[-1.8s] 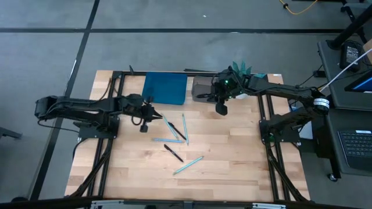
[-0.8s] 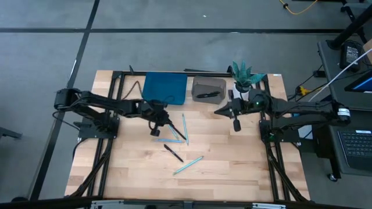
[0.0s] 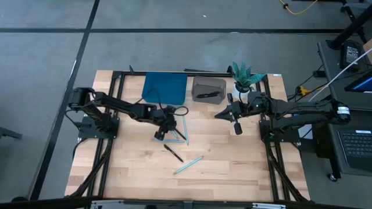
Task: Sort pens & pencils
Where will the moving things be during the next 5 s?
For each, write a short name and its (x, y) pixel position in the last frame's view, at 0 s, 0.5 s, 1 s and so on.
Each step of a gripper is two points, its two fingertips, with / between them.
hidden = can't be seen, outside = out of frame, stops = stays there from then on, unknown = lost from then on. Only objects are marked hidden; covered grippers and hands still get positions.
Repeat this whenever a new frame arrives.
black pen: (177, 131) (177, 131) (177, 131) (177, 131) (177, 131) (177, 129) (178, 121) (179, 112) (179, 110) (180, 108) (181, 107)
light teal pencil: (170, 127) (170, 127) (170, 127) (168, 128) (165, 129) (162, 131) stops
robot's left gripper: (176, 124)/(174, 128) (176, 126)/(174, 130) (178, 130)/(176, 133) (176, 131)/(175, 133) (175, 132)/(175, 132) (176, 129)/(176, 130) (181, 120)/(181, 121) (181, 111)/(181, 112) (180, 109)/(180, 109) (184, 107)/(183, 108) (189, 108)/(189, 108)
robot's right gripper: (215, 117)/(215, 117) (215, 119)/(215, 119) (215, 120)/(215, 119) (215, 120)/(215, 120) (216, 124)/(216, 124) (216, 125)/(216, 125) (217, 125)/(216, 125) (217, 125)/(217, 125) (214, 123)/(214, 123) (205, 114)/(205, 113) (203, 113)/(203, 110)

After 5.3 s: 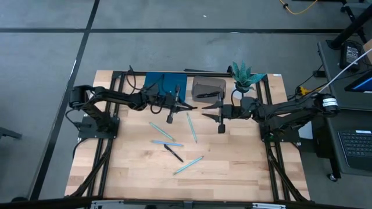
black pen: (185, 107) (190, 108) (191, 108) (191, 108) (191, 108) (191, 108) (194, 105) (197, 102) (201, 97) (206, 91) (210, 87)
robot's left gripper: (192, 108)/(192, 108) (196, 109)/(196, 109) (196, 109)/(196, 109) (196, 109)/(196, 109) (196, 110)/(196, 110) (197, 108)/(196, 111) (196, 104)/(195, 110) (185, 100)/(184, 105) (177, 99)/(176, 104) stops
robot's right gripper: (202, 114)/(202, 108) (199, 110)/(200, 105) (200, 111)/(200, 106) (198, 112)/(198, 107) (196, 112)/(196, 107) (196, 108)/(196, 107) (196, 107)/(196, 106) (200, 103)/(201, 102) (206, 94)/(206, 93) (211, 82)/(211, 81) (213, 85)/(214, 84)

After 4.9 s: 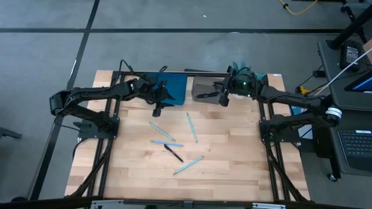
black pen: (210, 87) (209, 87) hidden hidden hidden hidden hidden hidden (208, 95) stops
robot's left gripper: (175, 101)/(175, 106) (176, 101)/(175, 106) (176, 102)/(175, 107) (176, 102)/(175, 107) (176, 102)/(175, 107) (175, 102)/(174, 107) (175, 102)/(174, 107) (176, 102)/(175, 107) (177, 101)/(176, 106) (162, 105)/(161, 111) (166, 116)/(165, 121)
robot's right gripper: (213, 85)/(213, 84) (210, 86)/(211, 85) (206, 89)/(206, 88) (207, 91)/(207, 90) (203, 94)/(203, 93) (203, 94)/(203, 93) (202, 94)/(203, 89) (202, 95)/(202, 92) (200, 91)/(200, 88) (208, 99)/(208, 97) (212, 115)/(212, 113)

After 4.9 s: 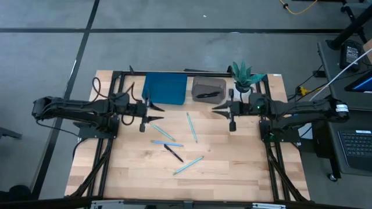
black pen: (174, 153) (174, 153) (174, 153) (174, 153) (174, 153) (174, 153) (174, 153) (174, 153) (174, 153) (174, 153) (172, 145)
robot's left gripper: (165, 112)/(164, 118) (169, 128)/(168, 133) (175, 138)/(173, 143) (174, 145)/(172, 150) (172, 146)/(171, 150) (171, 148)/(168, 152) (171, 147)/(168, 152) (171, 148)/(169, 152) (171, 150)/(169, 153) (170, 150)/(170, 151) (170, 143)/(170, 144)
robot's right gripper: (212, 111)/(212, 109) (214, 124)/(214, 122) (211, 129)/(211, 127) stops

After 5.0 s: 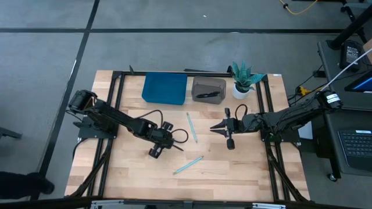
black pen: (172, 145) (179, 137) (187, 124) (185, 116) (181, 111) (185, 108) (189, 107) (193, 107) (196, 107) stops
robot's left gripper: (170, 143)/(170, 144) (177, 136)/(177, 137) (187, 121)/(187, 122) (188, 114)/(187, 115) (185, 110)/(185, 110) (188, 108)/(188, 109) (195, 106)/(195, 107) (201, 106)/(201, 107) stops
robot's right gripper: (210, 131)/(210, 129) (211, 131)/(210, 129) (211, 131)/(211, 129) (211, 131)/(211, 129) (206, 122)/(206, 120) (203, 109)/(203, 107) (202, 110)/(203, 105) (202, 111)/(204, 104) (203, 109)/(204, 102) (203, 108)/(204, 102) (199, 108)/(200, 103)

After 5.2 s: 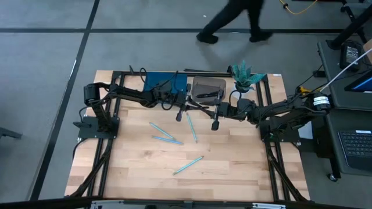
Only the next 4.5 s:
black pen: (198, 107) (198, 107) (198, 107) (202, 105) (205, 101) (207, 95) (210, 90) (209, 87) hidden hidden
robot's left gripper: (202, 108)/(201, 108) (201, 107)/(201, 108) (203, 105)/(201, 111) (194, 96)/(193, 101) (183, 99)/(182, 104) (172, 98)/(171, 103) (171, 99)/(170, 105) stops
robot's right gripper: (199, 107)/(200, 103) (199, 106)/(199, 105) (199, 106)/(199, 105) (203, 104)/(204, 102) (207, 101)/(207, 99) (211, 95)/(211, 94) (211, 91)/(211, 89) (208, 87)/(208, 86) (206, 87)/(206, 86) (211, 92)/(211, 91)

